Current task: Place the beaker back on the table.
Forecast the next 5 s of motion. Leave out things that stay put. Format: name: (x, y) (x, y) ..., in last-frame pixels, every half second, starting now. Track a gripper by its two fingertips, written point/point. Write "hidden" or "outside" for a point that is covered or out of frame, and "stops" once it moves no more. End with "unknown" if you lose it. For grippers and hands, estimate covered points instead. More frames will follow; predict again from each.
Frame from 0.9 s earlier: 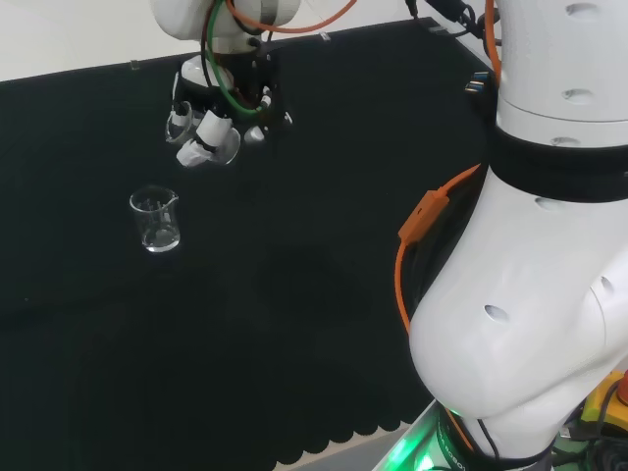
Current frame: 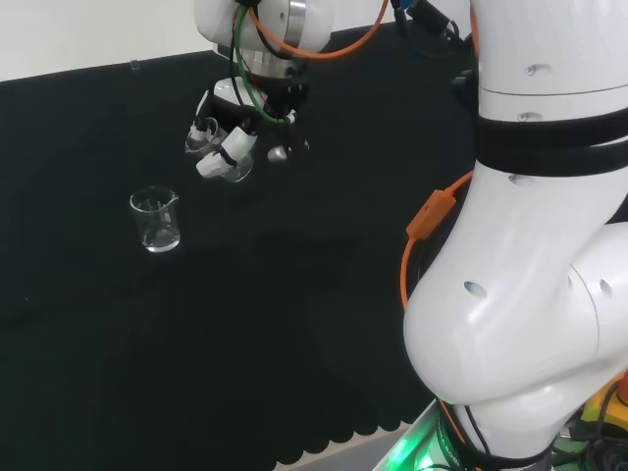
clear glass beaker: (221, 151) (223, 161) (227, 163) (225, 169) (223, 174) (221, 179) stops
robot gripper: (202, 170)/(195, 140) (205, 177)/(198, 149) (211, 177)/(204, 152) (209, 181)/(203, 157) (208, 185)/(201, 161) (206, 189)/(200, 165) (205, 192)/(199, 167) (206, 193)/(201, 165) (208, 187)/(203, 160) (215, 176)/(210, 143) (222, 165)/(218, 124)

